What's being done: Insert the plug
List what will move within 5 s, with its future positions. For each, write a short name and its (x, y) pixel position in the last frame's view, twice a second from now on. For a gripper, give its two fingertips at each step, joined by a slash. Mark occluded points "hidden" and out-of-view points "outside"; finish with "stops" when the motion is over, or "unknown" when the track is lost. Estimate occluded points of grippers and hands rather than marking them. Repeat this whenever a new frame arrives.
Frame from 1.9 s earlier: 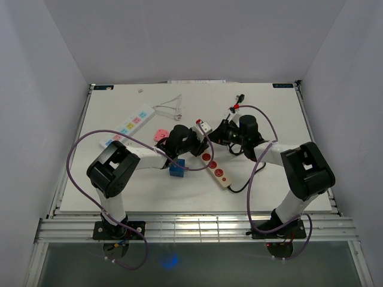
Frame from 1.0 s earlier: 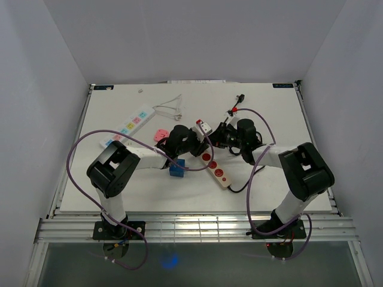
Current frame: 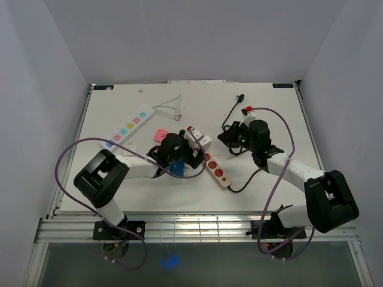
blue cube adapter: (177, 168) (177, 168) (178, 168) (178, 167) (181, 166) (185, 166) (186, 166) (186, 166) (186, 166) stops
robot's left gripper: (193, 144)/(205, 157) (177, 135)/(195, 141) (165, 151)/(182, 151) (164, 168)/(180, 168) (174, 172)/(186, 172) (179, 171)/(195, 174) (170, 161)/(186, 169) (176, 163)/(190, 174) (174, 163)/(189, 174) (176, 160)/(189, 171) (181, 163)/(191, 172)
robot's right gripper: (218, 136)/(218, 136) (220, 137)/(220, 137) (218, 138)/(221, 138) (215, 140)/(220, 139) (214, 141)/(220, 140) (214, 143)/(219, 142) (212, 144)/(217, 143) stops

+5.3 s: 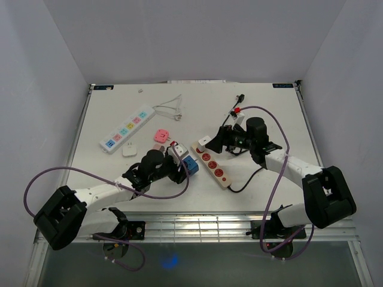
blue cube adapter: (190, 165) (188, 164) (186, 162) (184, 161) (183, 160) (183, 160) (182, 160) (181, 161) (181, 161) (184, 161) (190, 158)
robot's left gripper: (183, 161)/(192, 171) (182, 160)/(191, 171) (180, 158)/(190, 169) (178, 157)/(188, 168) (178, 157)/(188, 169) (177, 154)/(189, 171) (177, 153)/(189, 170) (176, 153)/(188, 171) (178, 157)/(188, 171) (180, 157)/(189, 171) (184, 154)/(193, 166)
robot's right gripper: (205, 145)/(215, 142) (194, 155)/(203, 152) (187, 160)/(195, 158) (182, 165)/(191, 163) (183, 164)/(189, 163) (184, 162)/(186, 161) (184, 162)/(184, 162) (183, 163)/(183, 164) (183, 163)/(183, 164) (185, 163)/(187, 163) (195, 152)/(202, 150)

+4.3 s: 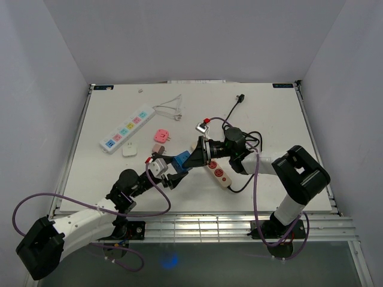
blue cube adapter: (183, 161) (187, 160) (196, 149) (204, 147) (204, 152) (205, 153) hidden hidden hidden hidden hidden
robot's left gripper: (179, 157)/(188, 171) (182, 156)/(191, 169) (188, 146)/(199, 156) (195, 144)/(206, 152) (197, 148)/(208, 157) stops
robot's right gripper: (182, 165)/(183, 166) (189, 156)/(194, 155) (204, 144)/(215, 142) (221, 136)/(235, 138) (225, 134)/(241, 137) (225, 135)/(240, 138) (224, 136)/(239, 139) (223, 137)/(238, 140) (223, 136)/(238, 140) (223, 137)/(238, 140) (222, 137)/(235, 140)

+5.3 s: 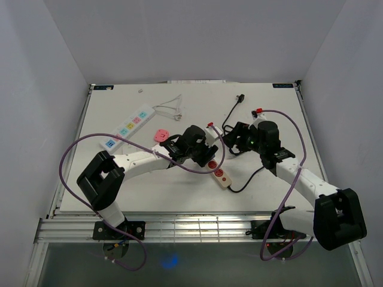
robot's right gripper: (221, 138)/(232, 141) (221, 141)/(226, 142) (216, 146)/(217, 146) (212, 150)/(212, 150) (210, 150)/(210, 150) stops

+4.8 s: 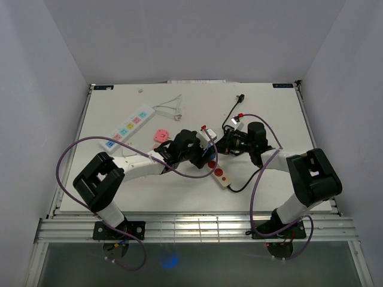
robot's left gripper: (199, 147)/(209, 158) (200, 148)/(209, 158) (200, 148)/(209, 158) (200, 148)/(209, 159) (199, 149)/(208, 159) (199, 149)/(208, 159) (199, 149)/(208, 159) (194, 146)/(207, 159) (170, 138)/(189, 144) (145, 144)/(162, 137) (148, 149)/(160, 135)
robot's right gripper: (209, 149)/(209, 149) (209, 148)/(209, 148) (209, 146)/(209, 146) (209, 150)/(209, 150) (206, 153)/(206, 153) (207, 147)/(207, 147) (203, 150)/(203, 150) (206, 152)/(206, 152) (214, 151)/(216, 150) (218, 149)/(225, 148) (218, 149)/(226, 148)

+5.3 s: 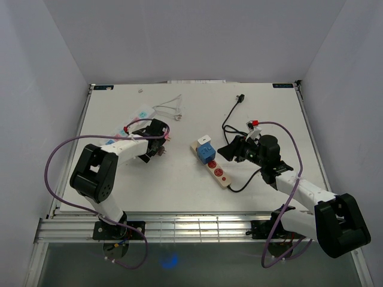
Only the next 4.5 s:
small pinkish-brown charger plug: (159, 150) (159, 151) (160, 152) (168, 151) (184, 154) (201, 163) (204, 164) (206, 165) stops
robot's left gripper: (146, 156)/(157, 143) (148, 157)/(158, 145) (154, 152)/(160, 145) (166, 144)/(174, 140) (183, 146)/(190, 150) (201, 159)/(205, 168) (205, 158)/(209, 168) (205, 158)/(209, 168) (206, 159)/(210, 169) (203, 152)/(212, 172)
robot's right gripper: (218, 150)/(226, 149) (218, 150)/(226, 149) (218, 151)/(226, 150) (218, 151)/(225, 150) (217, 152)/(224, 151) (214, 154)/(221, 150) (209, 158)/(216, 153) (200, 165)/(206, 160) (202, 165)/(205, 163) (208, 164)/(212, 162)

